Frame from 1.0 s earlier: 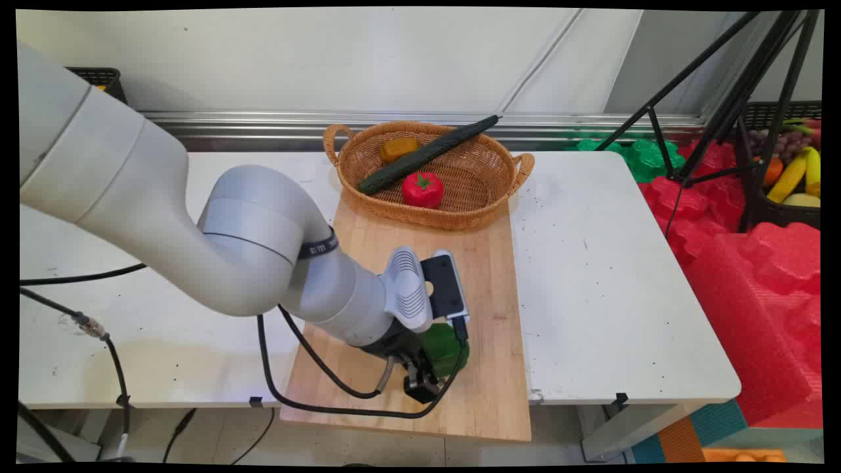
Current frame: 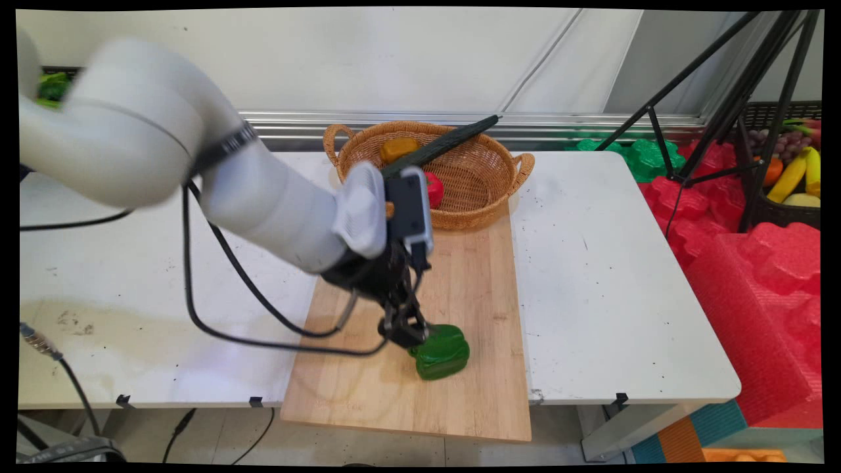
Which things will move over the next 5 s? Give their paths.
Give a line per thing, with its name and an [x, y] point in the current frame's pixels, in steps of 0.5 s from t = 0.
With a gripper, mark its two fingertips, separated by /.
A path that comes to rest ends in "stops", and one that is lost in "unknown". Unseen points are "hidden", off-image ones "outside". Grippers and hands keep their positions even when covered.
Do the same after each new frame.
black robot gripper: [427, 336]/[419, 277] [411, 273]/[402, 213] [372, 227]/[360, 171] [338, 209]/[325, 158] [324, 201]/[308, 154] [337, 176]/[333, 145] [365, 143]/[379, 136] [411, 137]/[418, 130] [441, 149]/[432, 136] [452, 163]/[436, 143] [454, 160]/[439, 142]

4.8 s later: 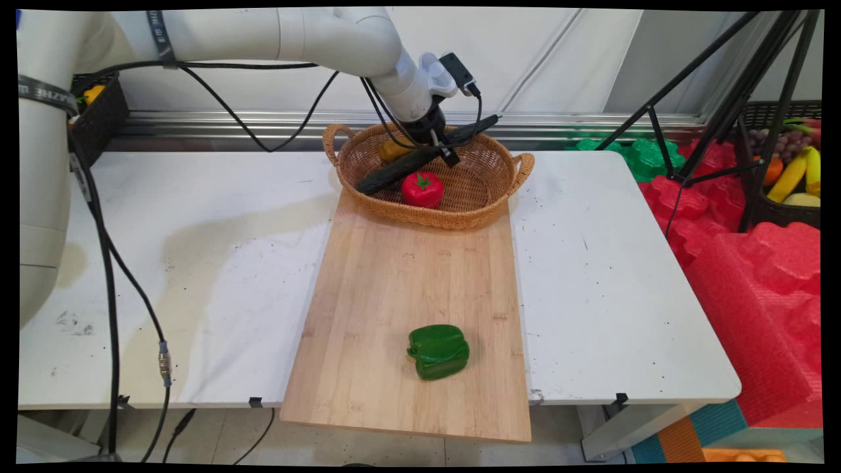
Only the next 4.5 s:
long dark green cucumber: [424, 155] [426, 146] [443, 133] [462, 119] [463, 138] [438, 200] [423, 242] [424, 265] [429, 281] [435, 289]
black robot gripper: [455, 164]/[439, 145] [452, 154]/[440, 137] [459, 147]/[450, 127] [466, 141]/[460, 118] [460, 165]/[459, 139] [435, 228]/[438, 202] [420, 270]/[426, 246] [421, 292]/[430, 268] [421, 309]/[436, 279] [409, 318]/[440, 273]

